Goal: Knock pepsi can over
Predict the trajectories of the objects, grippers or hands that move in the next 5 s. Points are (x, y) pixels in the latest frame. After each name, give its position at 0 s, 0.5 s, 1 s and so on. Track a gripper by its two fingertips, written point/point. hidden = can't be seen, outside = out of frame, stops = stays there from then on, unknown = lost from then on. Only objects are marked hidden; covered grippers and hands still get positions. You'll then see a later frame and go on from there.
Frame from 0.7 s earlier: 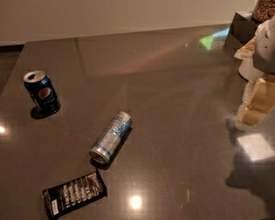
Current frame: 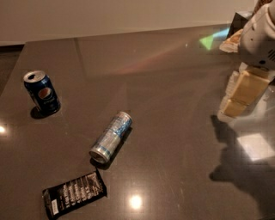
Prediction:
robot gripper: (223, 119)/(223, 103) (189, 112)/(188, 97) (150, 108)/(150, 93) (113, 107)/(114, 92) (82, 106)/(84, 91) (53, 111)/(58, 93) (26, 115)/(34, 96) (8, 118)/(18, 99) (3, 118)/(14, 98) (7, 115)/(18, 95) (12, 113)/(24, 93)

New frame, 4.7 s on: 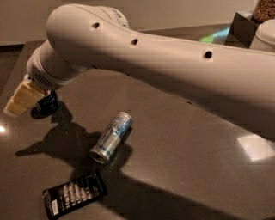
blue pepsi can: (42, 93) (42, 93) (42, 93) (42, 93) (41, 94) (40, 90) (34, 79) (40, 81) (50, 88) (61, 98) (67, 105)
robot gripper: (9, 113)/(21, 95) (14, 112)/(25, 93) (18, 111)/(30, 91) (22, 108)/(33, 90) (27, 97)/(35, 87) (24, 93)/(34, 83) (15, 81)/(27, 71) (21, 82)/(34, 71) (30, 90)/(45, 77) (42, 101)/(57, 86) (48, 110)/(64, 92)

